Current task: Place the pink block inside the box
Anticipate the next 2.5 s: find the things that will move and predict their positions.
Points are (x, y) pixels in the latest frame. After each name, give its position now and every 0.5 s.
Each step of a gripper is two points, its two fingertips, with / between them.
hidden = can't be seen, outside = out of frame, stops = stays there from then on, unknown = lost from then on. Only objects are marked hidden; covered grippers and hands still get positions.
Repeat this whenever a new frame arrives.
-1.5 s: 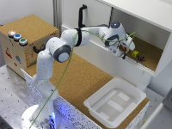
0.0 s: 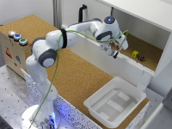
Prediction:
pink block: (117, 47) (115, 61) (113, 74) (112, 86) (111, 91) (110, 93)
gripper: (120, 46)/(117, 44) (114, 55)/(111, 53) (115, 71)/(111, 69) (115, 86)/(111, 84) (113, 91)/(110, 89) (114, 93)/(111, 91)

